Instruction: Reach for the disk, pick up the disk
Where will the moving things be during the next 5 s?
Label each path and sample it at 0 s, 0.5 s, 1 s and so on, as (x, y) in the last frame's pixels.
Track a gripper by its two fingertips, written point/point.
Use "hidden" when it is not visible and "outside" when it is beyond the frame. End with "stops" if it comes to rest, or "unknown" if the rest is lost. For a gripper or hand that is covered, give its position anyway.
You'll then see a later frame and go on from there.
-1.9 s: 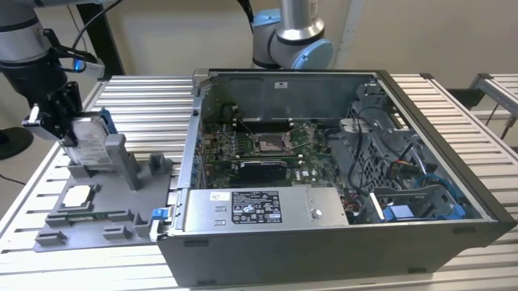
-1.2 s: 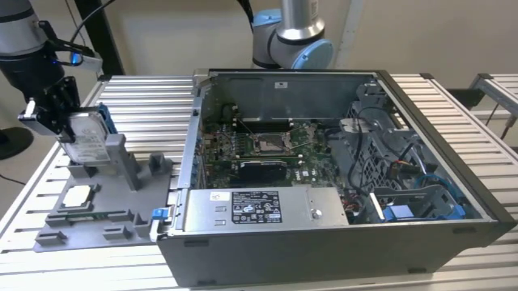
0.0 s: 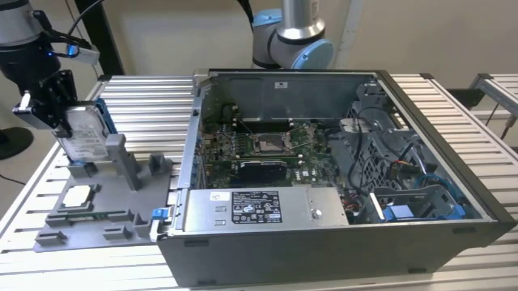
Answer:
hard disk in blue caddy: (87, 132) (86, 129) (85, 127) (83, 124) (81, 120) (79, 116) (77, 112) (75, 107) (73, 103) (71, 100) (69, 96)
gripper: (70, 132)/(70, 132) (69, 130)/(69, 130) (67, 127)/(67, 127) (65, 123)/(65, 123) (62, 119)/(62, 119) (60, 115)/(60, 115) (57, 110)/(57, 110) (55, 106)/(55, 106) (52, 102)/(52, 102) (50, 98)/(50, 98) (48, 94)/(48, 94)

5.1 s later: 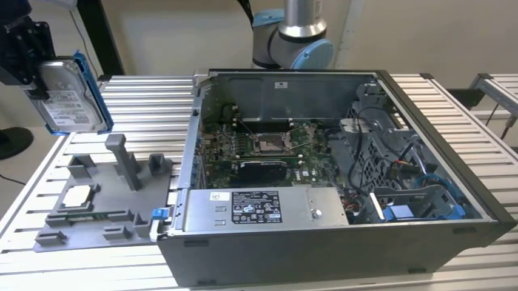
hard disk in blue caddy: (69, 95) (66, 91) (64, 88) (63, 85) (61, 82) (60, 79) (59, 77) (57, 74) (56, 71) (54, 68) (53, 65)
gripper: (47, 94)/(47, 94) (45, 89)/(45, 89) (43, 86)/(43, 86) (41, 83)/(41, 83) (40, 81)/(40, 81) (39, 79)/(39, 79) (37, 76)/(37, 76) (35, 73)/(35, 73) (34, 71)/(34, 71) (32, 68)/(32, 68) (31, 65)/(31, 65)

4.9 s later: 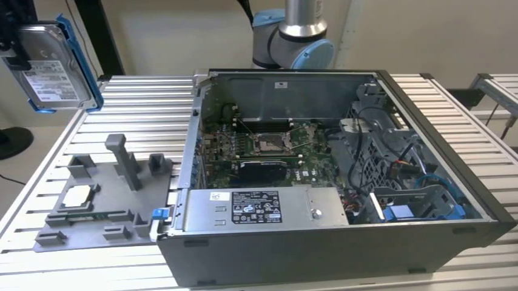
hard disk in blue caddy: (53, 66) (50, 60) (47, 54) (44, 48) (40, 42) (38, 36) (36, 32) (36, 32) (36, 32) (39, 32) (44, 32)
gripper: (31, 66)/(31, 66) (28, 61)/(28, 61) (24, 54)/(24, 54) (20, 48)/(20, 48) (16, 41)/(16, 41) (13, 35)/(13, 35) (11, 32)/(11, 32) (11, 31)/(11, 31) (11, 31)/(11, 31) (14, 31)/(14, 31) (19, 31)/(19, 31)

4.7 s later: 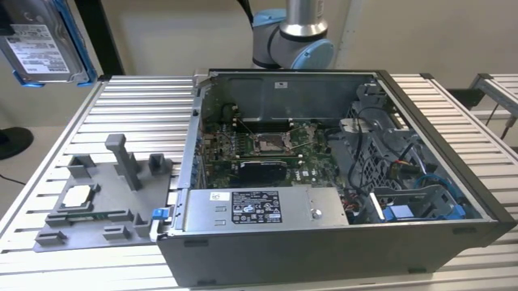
hard disk in blue caddy: (40, 32) (46, 32) (52, 32) (57, 32) (63, 32) (67, 32) (74, 32) (80, 32) (87, 32) (92, 32) (97, 32)
gripper: (16, 31)/(16, 31) (22, 31)/(22, 31) (28, 31)/(28, 31) (34, 31)/(34, 31) (40, 31)/(40, 31) (47, 31)/(47, 31) (53, 31)/(53, 31) (60, 31)/(60, 31) (66, 31)/(66, 31) (73, 31)/(73, 31) (79, 31)/(79, 31)

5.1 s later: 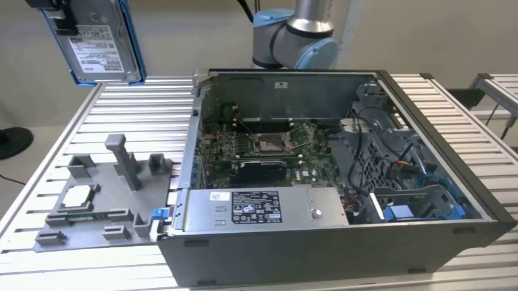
hard disk in blue caddy: (98, 32) (107, 32) (116, 32) (127, 32) (139, 32) (150, 32) (161, 32) (171, 32) (181, 32) (190, 32) (199, 32)
gripper: (80, 31)/(80, 31) (89, 31)/(89, 31) (99, 31)/(99, 31) (110, 31)/(110, 31) (124, 31)/(124, 31) (135, 31)/(135, 31) (147, 31)/(147, 31) (158, 31)/(158, 31) (168, 32)/(168, 32) (178, 32)/(178, 32) (187, 32)/(187, 32)

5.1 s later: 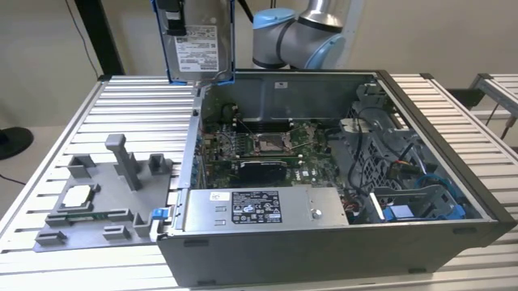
hard disk in blue caddy: (201, 32) (209, 32) (219, 32) (227, 32) (235, 32) (244, 32) (253, 32) (261, 32) (267, 32) (275, 32) (284, 32)
gripper: (189, 32)/(189, 32) (198, 32)/(198, 32) (207, 32)/(207, 32) (216, 32)/(216, 32) (225, 32)/(225, 32) (234, 32)/(234, 32) (243, 32)/(243, 32) (251, 32)/(251, 32) (257, 32)/(257, 32) (265, 32)/(265, 32) (274, 32)/(274, 32)

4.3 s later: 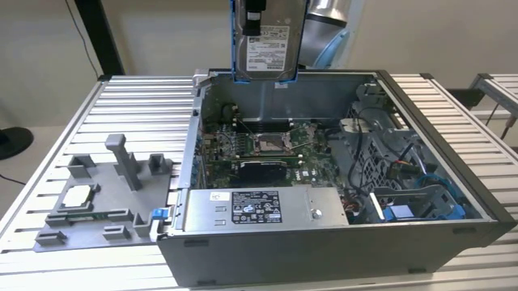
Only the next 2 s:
hard disk in blue caddy: (271, 32) (280, 32) (289, 32) (298, 32) (307, 32)
gripper: (262, 32)/(262, 32) (270, 32)/(270, 32) (280, 32)/(280, 32) (289, 32)/(289, 32) (298, 32)/(298, 32)

